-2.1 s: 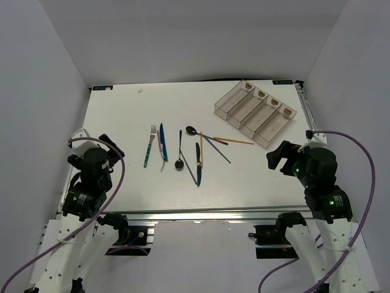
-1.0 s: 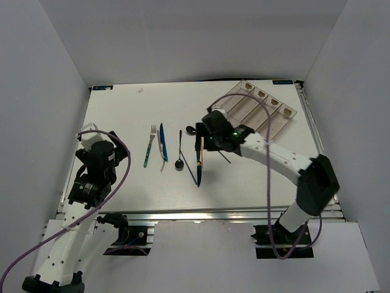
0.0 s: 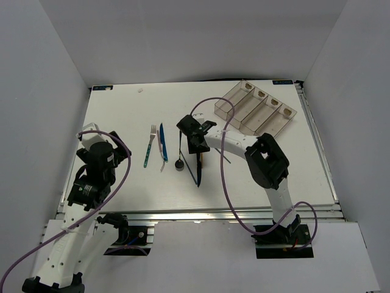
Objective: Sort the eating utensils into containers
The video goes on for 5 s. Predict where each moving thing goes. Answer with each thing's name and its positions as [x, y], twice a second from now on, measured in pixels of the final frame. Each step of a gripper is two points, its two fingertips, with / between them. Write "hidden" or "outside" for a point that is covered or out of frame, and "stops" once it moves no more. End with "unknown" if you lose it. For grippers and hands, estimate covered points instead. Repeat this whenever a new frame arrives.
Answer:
black knife: [199, 165] [198, 165] [198, 165] [198, 165] [198, 165] [197, 166] [199, 168] [199, 166] [197, 162] [196, 154] [196, 158]
robot's left gripper: [102, 154]/[122, 143] [103, 153]/[123, 143] [103, 153]/[124, 143] [103, 153]/[124, 143] [103, 153]/[124, 143] [103, 153]/[123, 143] [109, 152]/[130, 143] [149, 156]/[163, 151] [173, 162]/[185, 162] [183, 159]/[197, 161] [202, 162]/[203, 163]
robot's right gripper: [195, 152]/[203, 151] [195, 153]/[201, 152] [194, 153]/[200, 151] [194, 153]/[199, 152] [192, 153]/[198, 153] [193, 154]/[196, 153] [194, 155]/[197, 154] [195, 151]/[197, 150] [193, 144]/[195, 144] [193, 137]/[196, 136] [192, 141]/[195, 140]

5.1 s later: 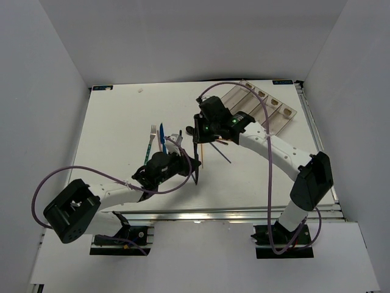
black knife: [196, 159] [207, 139] [221, 108] [229, 83] [232, 88] [234, 99] [235, 104] stops
robot's left gripper: [201, 162]/[201, 162] [208, 149]/[208, 149] [232, 100]/[232, 100] [231, 88]/[231, 88] [232, 92]/[232, 92] [226, 92]/[236, 99] [200, 74]/[219, 76] [125, 124]/[146, 115] [113, 157]/[134, 149] [139, 151]/[159, 147] [163, 140]/[179, 137]
robot's right gripper: [194, 140]/[196, 140] [216, 138]/[234, 139] [244, 144]/[263, 146] [244, 157]/[263, 157] [242, 158]/[260, 158] [240, 160]/[259, 160] [239, 157]/[257, 157] [226, 155]/[245, 154] [216, 146]/[234, 143] [219, 152]/[237, 150] [229, 156]/[244, 155]

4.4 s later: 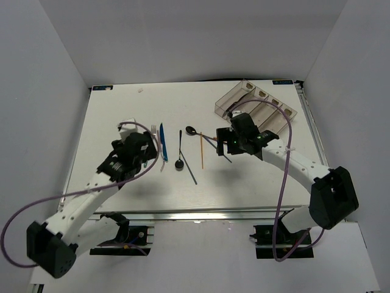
blue knife: [163, 142] [163, 142] [163, 142] [164, 142] [164, 142] [164, 142] [165, 142] [166, 142] [166, 145] [168, 150] [166, 156]
robot's left gripper: [131, 153]/[152, 148] [160, 140]/[178, 137] [161, 140]/[174, 138] [162, 145]/[173, 143] [162, 146]/[172, 145] [160, 151]/[171, 150] [165, 152]/[168, 151] [166, 152]/[169, 152] [168, 157]/[171, 156] [168, 159]/[172, 158] [166, 165]/[169, 164]
robot's right gripper: [218, 151]/[235, 148] [227, 154]/[243, 153] [231, 160]/[246, 159] [231, 162]/[246, 161] [231, 160]/[246, 159] [231, 160]/[246, 159] [231, 160]/[245, 159] [231, 160]/[245, 158] [226, 166]/[240, 164] [217, 164]/[233, 163] [214, 162]/[229, 161]

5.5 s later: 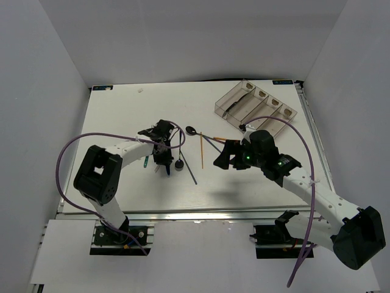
blue knife: [166, 155] [166, 150] [183, 150] [193, 148] [200, 143] [214, 125] [228, 93] [236, 91] [233, 101] [232, 104] hidden
robot's left gripper: [166, 164]/[169, 163] [167, 159]/[170, 159] [180, 158]/[183, 158] [189, 157]/[193, 158] [196, 155]/[198, 155] [164, 144]/[185, 144] [148, 160]/[169, 162] [151, 161]/[172, 163] [152, 160]/[172, 162] [142, 157]/[163, 157] [119, 156]/[142, 151]
robot's right gripper: [214, 162]/[228, 162] [212, 161]/[227, 161] [200, 150]/[212, 155] [192, 147]/[201, 152] [192, 148]/[192, 148] [211, 125]/[211, 125] [224, 95]/[225, 95] [232, 92]/[232, 93] [231, 92]/[235, 96] [235, 74]/[248, 84] [218, 126]/[233, 124]

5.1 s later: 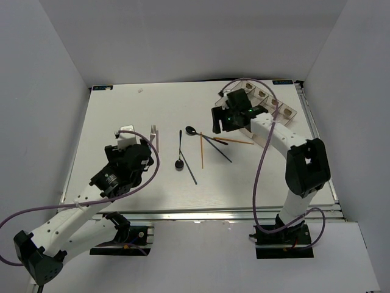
black oval spoon: [205, 136] [205, 136] [205, 136] [205, 136] [206, 136] [207, 134] [215, 125] [236, 109] [248, 101] [249, 106] [249, 114]
orange chopstick: [202, 150] [202, 150] [202, 150] [203, 150] [208, 148] [214, 145] stops
robot's left gripper: [119, 156]/[142, 151] [124, 156]/[146, 153] [125, 156]/[148, 153] [126, 156]/[148, 153] [126, 156]/[149, 153] [126, 156]/[149, 153] [126, 156]/[149, 153] [126, 156]/[149, 153] [126, 156]/[149, 153] [126, 155]/[149, 153] [131, 155]/[154, 153]
robot's right gripper: [214, 130]/[227, 127] [204, 136]/[207, 133] [201, 133]/[203, 131] [201, 134]/[202, 133] [202, 134]/[203, 133] [203, 133]/[203, 133] [204, 126]/[204, 126] [248, 96]/[248, 96] [252, 96]/[252, 96] [249, 94]/[255, 102] [245, 87]/[259, 96]

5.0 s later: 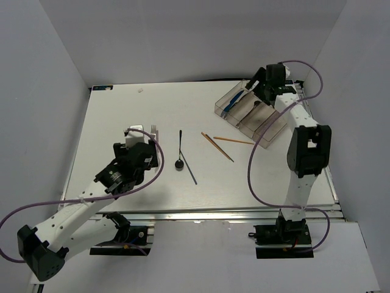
black round spoon: [180, 151] [180, 151] [180, 151] [179, 150] [178, 150] [179, 148] [190, 152] [194, 154] [199, 148] [237, 108] [250, 102]
robot's left gripper: [128, 156]/[151, 154] [165, 142]/[183, 142] [174, 149]/[184, 149] [174, 153]/[180, 153] [177, 153]/[177, 153] [176, 152]/[176, 152] [191, 154]/[191, 154] [195, 157]/[195, 157] [187, 153]/[202, 155] [140, 143]/[162, 144] [143, 160]/[164, 162]
robot's right gripper: [247, 87]/[260, 97] [233, 143]/[250, 146] [234, 161]/[250, 163] [233, 162]/[249, 164] [233, 162]/[249, 164] [222, 159]/[235, 161] [207, 142]/[215, 149] [194, 143]/[199, 147] [196, 142]/[196, 142] [241, 99]/[241, 99] [256, 97]/[256, 97]

